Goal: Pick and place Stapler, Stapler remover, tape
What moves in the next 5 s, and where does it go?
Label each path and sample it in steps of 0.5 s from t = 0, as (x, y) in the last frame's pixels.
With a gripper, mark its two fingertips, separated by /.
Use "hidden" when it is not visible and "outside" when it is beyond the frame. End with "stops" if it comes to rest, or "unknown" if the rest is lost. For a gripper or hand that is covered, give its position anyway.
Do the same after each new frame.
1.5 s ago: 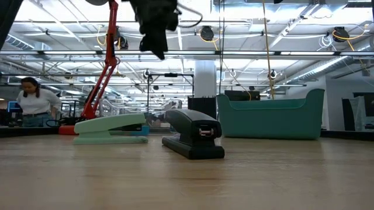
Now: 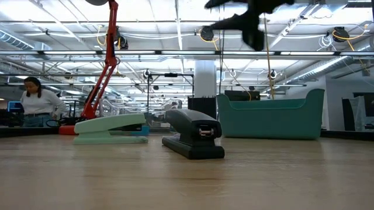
robot's left gripper: outside (96, 0)/outside (73, 14)/(72, 4) (72, 15)/(72, 5) (72, 15)/(72, 5) (72, 15)/(72, 5) (72, 15)/(72, 5) (79, 15)/(80, 6) (83, 15)/(83, 7) (84, 16)/(83, 8) (86, 17)/(86, 9)
robot's right gripper: (206, 11)/(210, 29) (199, 81)/(202, 88) (199, 110)/(201, 113) (196, 118)/(198, 118) (195, 126)/(197, 127) (196, 129)/(197, 129) (196, 126)/(196, 126) (209, 46)/(209, 46) outside outside outside

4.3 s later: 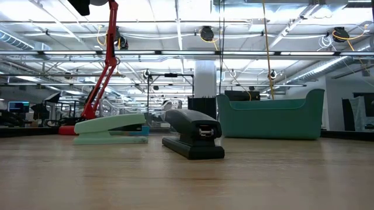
robot's left gripper: (84, 16)/(83, 8) (86, 17)/(85, 9) (77, 12)/(76, 3) (72, 11)/(70, 1) (83, 15)/(82, 7) (84, 15)/(84, 7) (89, 16)/(91, 7) outside outside outside outside

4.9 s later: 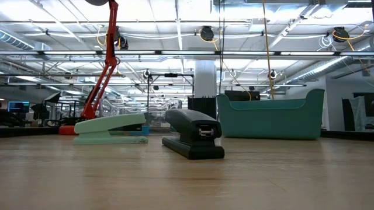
robot's left gripper: outside outside outside outside (142, 14)/(148, 4) (143, 51)/(148, 48) (134, 82)/(139, 78) (111, 84)/(112, 74) (128, 93)/(128, 83) (124, 121)/(121, 117) (125, 123)/(122, 120)
robot's right gripper: outside outside outside outside (239, 23)/(243, 34) (234, 33)/(237, 42) (245, 32)/(248, 41) (245, 34)/(248, 42) (243, 37)/(246, 45) stops

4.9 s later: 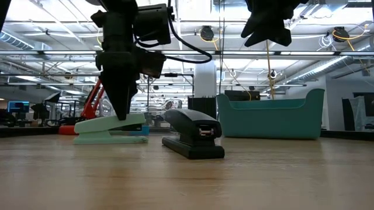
mint green stapler: (110, 130) (110, 130) (109, 129) (106, 129) (112, 123) (143, 94) (174, 65) (206, 43) (238, 49) (251, 43) (233, 21)
robot's left gripper: (125, 123)/(122, 120) (125, 123)/(123, 120) (117, 129)/(114, 128) (111, 132)/(109, 131) (108, 132)/(106, 131) (115, 123)/(116, 120) (168, 78)/(172, 70) (202, 45)/(207, 36) (246, 44)/(251, 35) (257, 43)/(263, 35) (245, 14)/(249, 2)
robot's right gripper: (244, 38)/(248, 46) (244, 38)/(248, 46) (244, 38)/(248, 46) (244, 38)/(248, 46) (244, 38)/(248, 46) (250, 37)/(254, 45) (326, 59)/(328, 64) (346, 53)/(353, 57) outside outside outside/(335, 6)

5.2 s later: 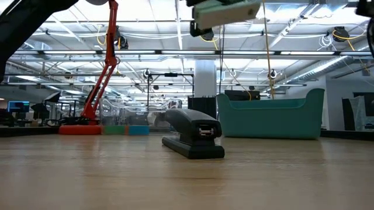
mint green stapler: (226, 12) (212, 0) hidden (210, 0) (213, 0) (213, 0) (213, 0) hidden (221, 0) (228, 34) (263, 65)
robot's left gripper: (226, 15)/(228, 1) outside outside outside outside outside outside outside outside outside outside
robot's right gripper: outside outside outside outside outside outside outside outside outside (227, 26)/(232, 35) (263, 53)/(270, 54)

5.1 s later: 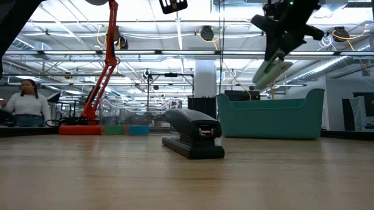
mint green stapler: (272, 70) (273, 84) (275, 97) (276, 108) hidden hidden hidden hidden hidden hidden hidden
robot's right gripper: (267, 59)/(275, 60) (273, 89)/(281, 90) (278, 98)/(286, 98) (268, 110)/(276, 109) (266, 111)/(274, 110) (266, 118)/(274, 117) (263, 117)/(271, 117) (260, 120)/(268, 120) (262, 121)/(270, 122) (261, 123)/(271, 123) (258, 119)/(271, 119)

